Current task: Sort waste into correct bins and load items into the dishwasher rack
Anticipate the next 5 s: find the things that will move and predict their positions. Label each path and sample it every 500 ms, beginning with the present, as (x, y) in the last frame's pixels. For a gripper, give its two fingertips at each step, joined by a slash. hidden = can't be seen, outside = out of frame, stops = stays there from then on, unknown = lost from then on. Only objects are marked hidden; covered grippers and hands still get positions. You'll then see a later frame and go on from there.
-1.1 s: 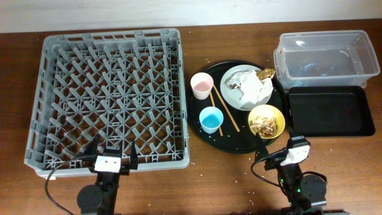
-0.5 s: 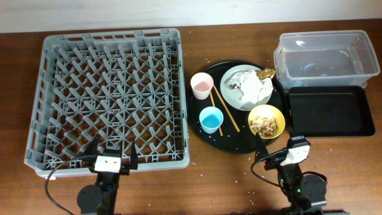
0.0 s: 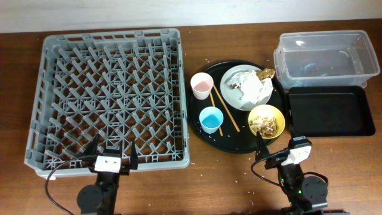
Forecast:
crumpled white napkin: (252, 87) (252, 87) (252, 87) (270, 82) (312, 110) (320, 118) stops
gold wrapper: (265, 74) (265, 74) hidden hidden hidden hidden hidden hidden hidden hidden (324, 102)
yellow bowl with scraps: (266, 121) (266, 121) (266, 121) (266, 121) (266, 121) (266, 121) (266, 121) (262, 116) (264, 103) (266, 119) (266, 119)
robot's right gripper: (259, 134)/(290, 127) (265, 95)/(300, 89) (243, 77)/(266, 89) (255, 87)/(255, 88) (341, 105)/(347, 116) (267, 102)/(287, 105) (274, 117)/(285, 116) (278, 117)/(278, 117) (284, 105)/(284, 105) (275, 114)/(293, 115) (356, 188)/outside

